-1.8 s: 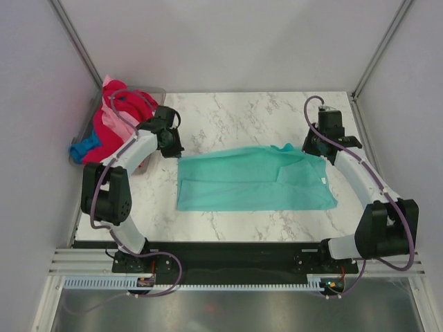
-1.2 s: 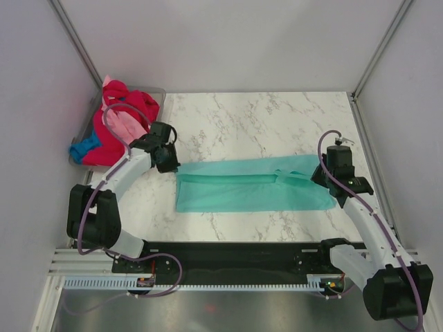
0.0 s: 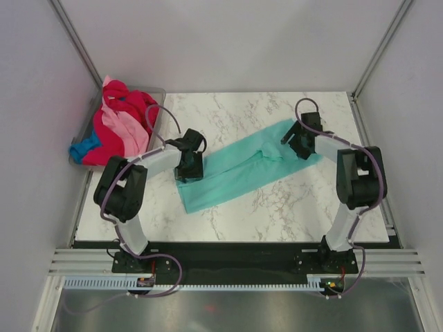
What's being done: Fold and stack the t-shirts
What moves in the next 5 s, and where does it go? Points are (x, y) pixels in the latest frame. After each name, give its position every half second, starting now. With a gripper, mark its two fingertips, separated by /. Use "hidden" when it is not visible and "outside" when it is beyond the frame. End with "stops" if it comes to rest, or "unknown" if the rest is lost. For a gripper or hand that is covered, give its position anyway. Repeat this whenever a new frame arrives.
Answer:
teal t-shirt: (246, 166) (243, 161) (235, 163) (235, 163) (235, 163) (235, 163) (235, 164) (237, 166) (236, 153) (237, 152) (237, 149)
robot's left gripper: (186, 181)/(199, 180) (223, 212)/(236, 212) (219, 205)/(236, 205) (190, 208)/(209, 206) (184, 214)/(201, 210) (194, 218)/(207, 215) (202, 222)/(202, 222) (207, 208)/(207, 208) (205, 170)/(205, 170) (210, 157)/(210, 157) (212, 143)/(212, 143)
robot's right gripper: (283, 144)/(296, 155) (243, 107)/(253, 114) (236, 110)/(250, 117) (247, 170)/(264, 174) (255, 216)/(267, 219) (246, 218)/(253, 220) (255, 223)/(255, 223) (259, 220)/(259, 220) (264, 175)/(264, 175) (265, 166)/(265, 166) (264, 156)/(264, 156)

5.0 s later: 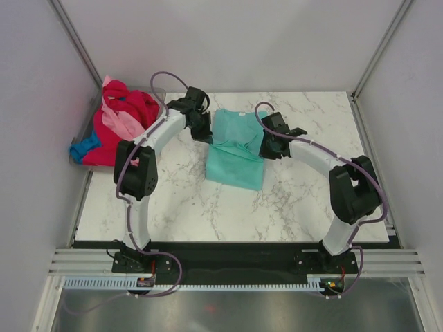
teal t-shirt: (237, 149) (238, 146) (239, 145) (239, 145) (237, 148) (235, 151) (234, 152) (233, 156) (232, 165) (231, 175) (227, 178)
robot's left gripper: (212, 142)/(212, 142) (214, 141)/(216, 141) (203, 146)/(213, 146) (213, 171)/(221, 171) (205, 180)/(216, 178) (195, 195)/(210, 193) (194, 191)/(209, 187) (197, 186)/(210, 182) (210, 184)/(210, 184) (213, 195)/(213, 195) (205, 201)/(205, 201)
robot's right gripper: (264, 156)/(264, 156) (264, 151)/(264, 151) (260, 136)/(278, 140) (252, 164)/(264, 168) (253, 170)/(266, 174) (248, 191)/(264, 196) (250, 188)/(257, 190) (253, 189)/(253, 189) (253, 189)/(253, 189) (263, 193)/(263, 193) (260, 191)/(260, 191)

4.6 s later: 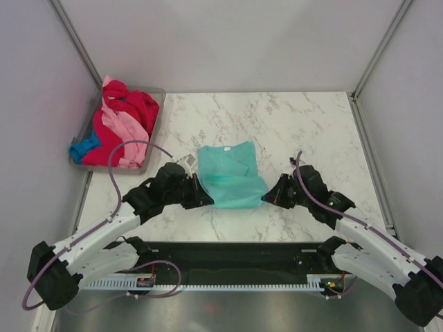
teal t-shirt: (230, 176) (226, 178) (222, 173) (222, 167) (223, 159) stops
robot's left gripper: (213, 201)/(213, 201) (203, 192)/(203, 192) (194, 171)/(194, 171) (197, 148)/(197, 148) (198, 141)/(204, 137) (192, 124)/(200, 120) (207, 159)/(207, 159) (209, 169)/(209, 169) (207, 128)/(210, 127) (208, 144)/(210, 143) (199, 135)/(206, 132)
robot's right gripper: (263, 198)/(263, 198) (257, 184)/(257, 184) (252, 167)/(252, 167) (249, 151)/(249, 151) (245, 142)/(257, 147) (245, 129)/(249, 130) (227, 167)/(227, 167) (239, 176)/(239, 176) (237, 140)/(237, 140) (250, 148)/(250, 148) (247, 140)/(254, 144)

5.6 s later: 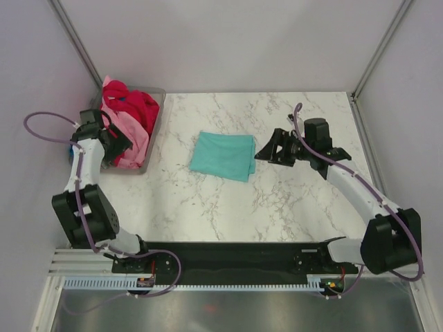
teal t-shirt: (224, 156) (224, 156) (224, 156) (224, 156) (224, 156) (224, 156) (224, 156) (224, 156) (224, 156) (223, 156) (216, 146)
clear plastic bin: (121, 130) (121, 130) (122, 133) (122, 152) (121, 167) (121, 167) (121, 167) (120, 169) stops
red t-shirt: (122, 123) (122, 123) (124, 124) (124, 144) (123, 159) (123, 159) (123, 160) (122, 163) (120, 167) stops
pink t-shirt: (125, 131) (125, 131) (125, 134) (126, 155) (127, 172) (127, 172) (127, 173) (126, 179) (125, 187) stops
blue t-shirt: (89, 144) (89, 144) (89, 144) (88, 165) (87, 183) (87, 183) (87, 183) (90, 178) (95, 169) stops
robot's left gripper: (116, 163)/(131, 149) (106, 185)/(118, 167) (111, 176)/(114, 171) (107, 202)/(108, 199) (112, 205)/(117, 180) (119, 149)/(127, 128) (142, 98)/(151, 81) (124, 124)/(132, 105) (111, 153)/(120, 134) (122, 141)/(136, 124) (127, 159)/(144, 144)
robot's right gripper: (256, 156)/(269, 159) (263, 181)/(276, 184) (264, 185)/(277, 188) (264, 189)/(278, 191) (272, 204)/(285, 204) (266, 196)/(281, 200) (263, 191)/(278, 196) (262, 192)/(277, 195) (255, 192)/(272, 195) (209, 144)/(227, 145) (197, 136)/(214, 139)

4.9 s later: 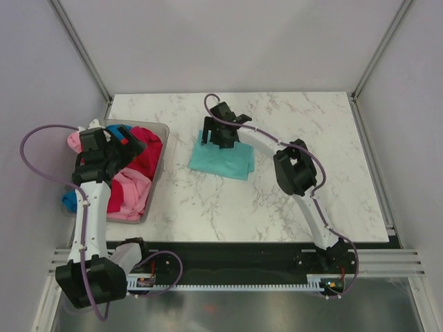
teal t-shirt: (222, 155) (201, 126) (201, 124) (201, 124) (201, 124) (191, 117) (156, 107) (156, 107) (156, 107) (150, 108) (124, 112)
robot's left gripper: (128, 159)/(145, 145) (130, 159)/(147, 145) (137, 135)/(154, 123) (155, 103)/(167, 94) (177, 119)/(186, 115) (169, 113)/(169, 113) (121, 100)/(131, 98) (121, 90)/(135, 87) (160, 85)/(170, 79) (165, 111)/(171, 106) (136, 114)/(146, 107)
robot's right gripper: (204, 144)/(221, 147) (186, 111)/(197, 116) (206, 77)/(218, 81) (249, 159)/(265, 159) (257, 172)/(273, 171) (258, 180)/(275, 179) (255, 190)/(272, 188) (251, 194)/(267, 193) (253, 191)/(269, 189) (254, 193)/(270, 191) (254, 195)/(271, 193)

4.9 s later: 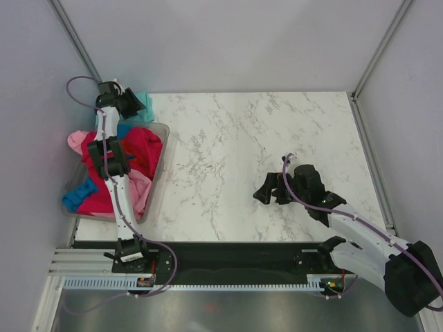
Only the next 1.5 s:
robot's left gripper: (138, 113)/(146, 108) (139, 98)/(154, 90) (125, 99)/(146, 88) (125, 177)/(146, 167)
robot's right gripper: (254, 195)/(271, 193) (255, 194)/(271, 192) (256, 180)/(274, 180) (232, 191)/(251, 189)

